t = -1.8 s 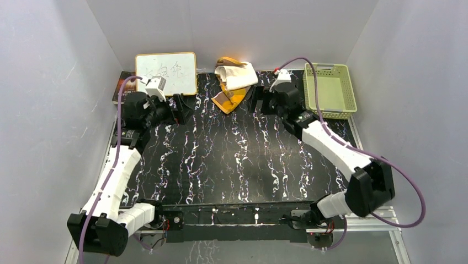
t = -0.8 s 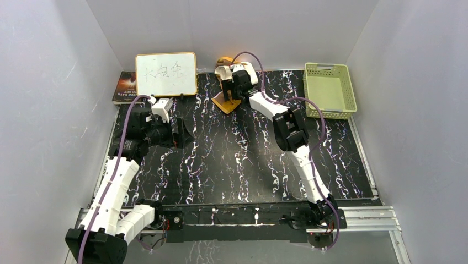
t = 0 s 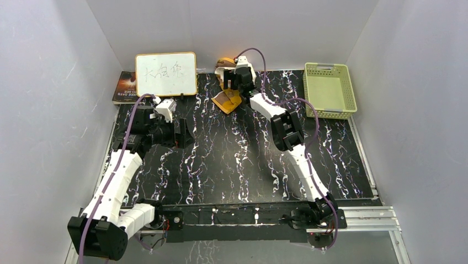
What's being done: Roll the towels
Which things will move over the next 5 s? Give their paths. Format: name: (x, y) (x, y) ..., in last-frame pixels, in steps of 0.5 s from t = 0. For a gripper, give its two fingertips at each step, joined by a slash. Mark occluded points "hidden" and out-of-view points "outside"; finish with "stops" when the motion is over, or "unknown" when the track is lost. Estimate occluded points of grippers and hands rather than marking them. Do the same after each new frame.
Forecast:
white towel: (236, 75) (234, 66) (236, 91) (245, 137) (249, 155) (249, 155) (249, 155) (249, 156) (242, 154) (208, 139) (199, 137)
robot's left gripper: (176, 138)/(194, 140) (174, 131)/(193, 133) (158, 108)/(180, 107) (174, 116)/(193, 115) (231, 161)/(247, 167) (239, 157)/(257, 156) (219, 156)/(220, 156) (227, 161)/(242, 160) (234, 159)/(235, 159) (173, 148)/(191, 144) (178, 156)/(195, 148)
robot's right gripper: (224, 81)/(239, 79) (233, 77)/(235, 76) (225, 41)/(227, 40) (258, 141)/(278, 139) (268, 132)/(290, 131) (279, 133)/(302, 135) (279, 133)/(302, 134) (274, 134)/(297, 134) (275, 134)/(298, 134) (260, 130)/(281, 130) (208, 137)/(223, 128)

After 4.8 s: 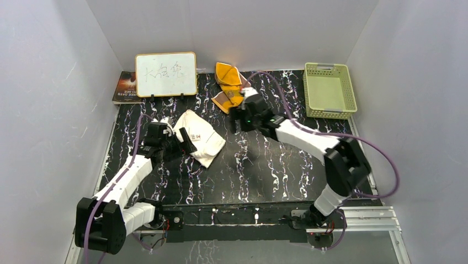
white towel: (199, 137) (199, 137) (199, 137) (199, 137) (214, 134) (237, 139) (248, 149) (246, 147) (220, 86) (227, 158) (227, 158)
robot's left gripper: (179, 156)/(196, 149) (171, 158)/(187, 148) (167, 158)/(182, 147) (162, 154)/(177, 142) (137, 131)/(148, 115) (167, 138)/(179, 127) (206, 157)/(221, 153) (216, 150)/(217, 150) (167, 81)/(168, 81) (164, 143)/(178, 140) (170, 152)/(184, 148)
robot's right gripper: (229, 127)/(247, 123) (199, 146)/(210, 138) (198, 153)/(206, 149) (191, 148)/(192, 147) (170, 115)/(170, 115) (268, 122)/(270, 122) (271, 117)/(272, 117) (271, 114)/(272, 115) (275, 84)/(277, 83) (275, 146)/(289, 150) (274, 141)/(289, 144)

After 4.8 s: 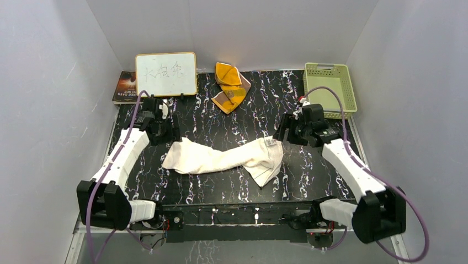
white towel: (227, 158) (227, 158) (227, 158) (228, 155) (214, 144) (187, 132) (216, 133) (250, 135) (210, 126) (202, 125) (201, 124)
robot's left gripper: (166, 143)/(181, 140) (175, 152)/(190, 147) (185, 169)/(199, 161) (189, 168)/(203, 159) (190, 157)/(190, 156) (128, 97)/(129, 97) (140, 105)/(146, 102) (169, 114)/(179, 112) (164, 101)/(183, 111) (175, 106)/(188, 116) (188, 102)/(197, 110)
robot's right gripper: (274, 137)/(288, 140) (274, 144)/(288, 146) (259, 170)/(279, 170) (260, 180)/(276, 180) (257, 169)/(259, 169) (195, 133)/(196, 132) (267, 108)/(268, 108) (242, 92)/(244, 92) (188, 91)/(190, 90) stops

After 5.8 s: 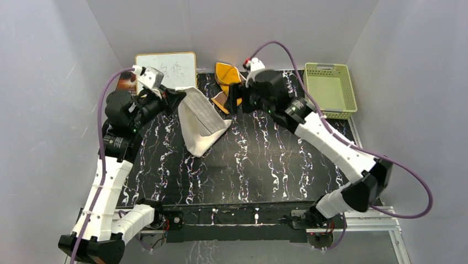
white towel: (200, 123) (189, 131) (188, 134) (194, 122) (205, 97) (215, 122) (223, 127) (209, 130) (194, 144) (192, 145) (199, 146)
robot's left gripper: (184, 91)/(185, 91) (164, 101)/(165, 102) (162, 109)/(163, 109) (148, 108)/(149, 108) (123, 92)/(124, 91) (157, 111)/(157, 111) (154, 89)/(154, 89) (150, 113)/(151, 112) (159, 149)/(160, 148) (157, 149)/(158, 149) (153, 146)/(154, 145)
robot's right gripper: (224, 104)/(242, 99) (225, 126)/(240, 122) (223, 121)/(231, 118) (223, 123)/(224, 122) (250, 78)/(252, 78) (277, 94)/(278, 94) (276, 82)/(277, 83) (269, 109)/(270, 109) (237, 126)/(250, 125) (222, 114)/(234, 110) (223, 115)/(235, 111)

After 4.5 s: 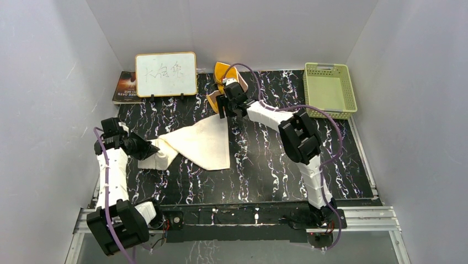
white towel: (192, 145) (199, 146) (206, 147) (212, 148) (202, 151) (201, 151) (201, 151) (203, 151) (206, 152) (206, 152) (207, 129)
robot's left gripper: (157, 149)/(158, 149) (154, 145)/(154, 144) (147, 141)/(148, 140) (148, 137)/(148, 136) (148, 134)/(151, 130) (152, 139)/(155, 135) (150, 133)/(154, 128) (163, 129)/(176, 124) (166, 124)/(180, 123) (169, 123)/(179, 123) (172, 123)/(173, 123)
robot's right gripper: (221, 114)/(234, 111) (223, 115)/(234, 111) (248, 119)/(256, 118) (264, 132)/(265, 132) (268, 103)/(272, 103) (241, 135)/(254, 131) (240, 134)/(252, 130) (246, 133)/(249, 133) (247, 133)/(249, 132) (248, 133)/(250, 133) (257, 122)/(259, 122)

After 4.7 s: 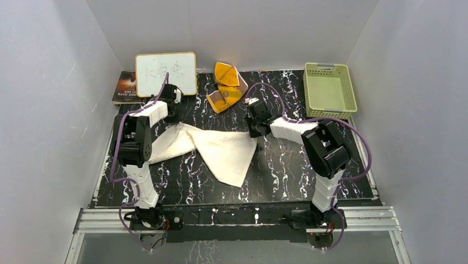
white towel: (207, 151) (208, 115) (204, 115) (199, 157) (199, 165) (202, 159) (207, 148) (211, 137) (214, 93) (222, 141) (226, 171)
robot's left gripper: (175, 123)/(175, 123) (165, 107)/(166, 107) (144, 88)/(145, 88) (147, 109)/(148, 109) (148, 115)/(149, 115) (147, 117)/(148, 116) (147, 117)/(148, 117) (149, 116)/(150, 116) (140, 83)/(141, 83) (127, 115)/(128, 114) (157, 141)/(158, 141)
robot's right gripper: (250, 134)/(252, 133) (258, 101)/(260, 101) (277, 108)/(281, 107) (264, 125)/(283, 119) (243, 149)/(258, 141) (231, 150)/(244, 142) (235, 151)/(242, 146) (254, 138)/(255, 137) (284, 80)/(286, 79) (307, 104)/(309, 104) (281, 134)/(283, 134)

